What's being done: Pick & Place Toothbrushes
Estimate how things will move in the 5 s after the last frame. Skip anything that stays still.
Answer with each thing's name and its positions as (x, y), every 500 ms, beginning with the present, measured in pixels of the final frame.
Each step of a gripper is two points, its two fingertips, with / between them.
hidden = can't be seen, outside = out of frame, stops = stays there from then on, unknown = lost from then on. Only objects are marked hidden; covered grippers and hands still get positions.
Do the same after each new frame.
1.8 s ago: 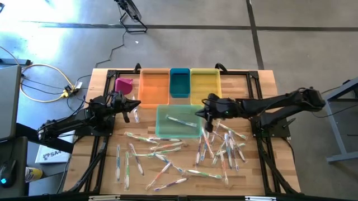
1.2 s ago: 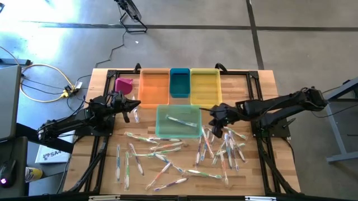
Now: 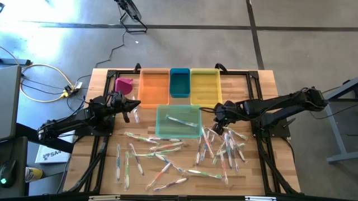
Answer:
white wrapped toothbrush: (218, 136) (218, 136) (218, 136) (218, 136) (218, 136) (218, 136) (218, 134) (217, 130) (214, 117) (208, 98) (205, 85)
robot's right gripper: (214, 120)/(214, 120) (216, 129)/(216, 129) (216, 128)/(216, 128) (215, 132)/(217, 128) (212, 134)/(215, 128) (212, 133)/(215, 129) (213, 132)/(213, 131) (210, 130)/(210, 130) (207, 116)/(207, 115) (199, 94)/(199, 93) (198, 78)/(198, 77)

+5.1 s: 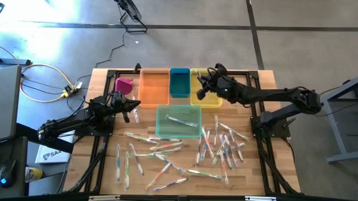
white wrapped toothbrush: (204, 83) (205, 79) (206, 82) (209, 86) (208, 88) (205, 92) stops
robot's right gripper: (198, 77)/(198, 76) (201, 71)/(201, 71) (201, 75)/(202, 75) (204, 79)/(205, 79) (203, 80)/(205, 78) (202, 78)/(204, 77) (197, 83)/(197, 83) (193, 84)/(193, 84) (186, 96)/(186, 96) (186, 107)/(186, 107) (192, 106)/(192, 106)

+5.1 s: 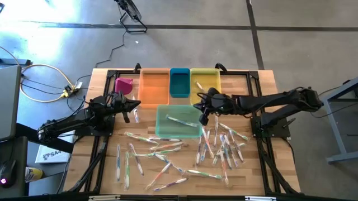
robot's right gripper: (194, 106)/(194, 106) (197, 108)/(197, 108) (196, 111)/(196, 111) (200, 111)/(200, 111) (205, 117)/(206, 117) (211, 119)/(211, 119) (224, 122)/(224, 122) (228, 125)/(228, 124) (232, 130)/(232, 130) (233, 137)/(233, 137) (234, 138)/(234, 138)

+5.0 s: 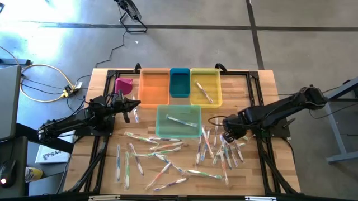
blue and white wrapped toothbrush: (226, 151) (226, 151) (226, 151) (226, 151) (226, 151) (226, 151) (227, 152) (228, 152) (223, 142) (213, 118) (201, 89)
robot's right gripper: (234, 138)/(234, 138) (235, 140)/(236, 139) (234, 140)/(237, 138) (235, 142)/(239, 140) (233, 143)/(237, 140) (235, 141)/(238, 139) (235, 141)/(237, 140) (236, 143)/(236, 143) (228, 136)/(228, 136) (214, 114)/(214, 114) (199, 84)/(199, 84)

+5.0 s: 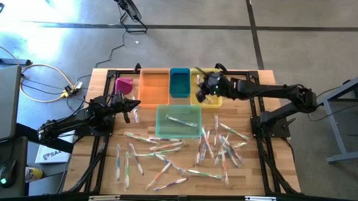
robot's right gripper: (199, 84)/(199, 84) (199, 79)/(199, 79) (199, 83)/(199, 83) (200, 82)/(201, 82) (198, 81)/(203, 79) (199, 79)/(204, 77) (193, 84)/(197, 81) (190, 86)/(191, 85) (189, 86)/(189, 86) stops

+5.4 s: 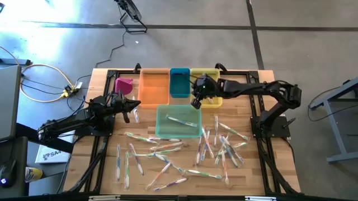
robot's right gripper: (192, 93)/(192, 93) (198, 100)/(198, 100) (204, 115)/(204, 115) (204, 127)/(204, 127) (204, 131)/(205, 129) (209, 137)/(211, 134) (209, 142)/(212, 139) (208, 146)/(210, 143) (209, 146)/(211, 142) (208, 147)/(210, 144) (206, 149)/(209, 146)

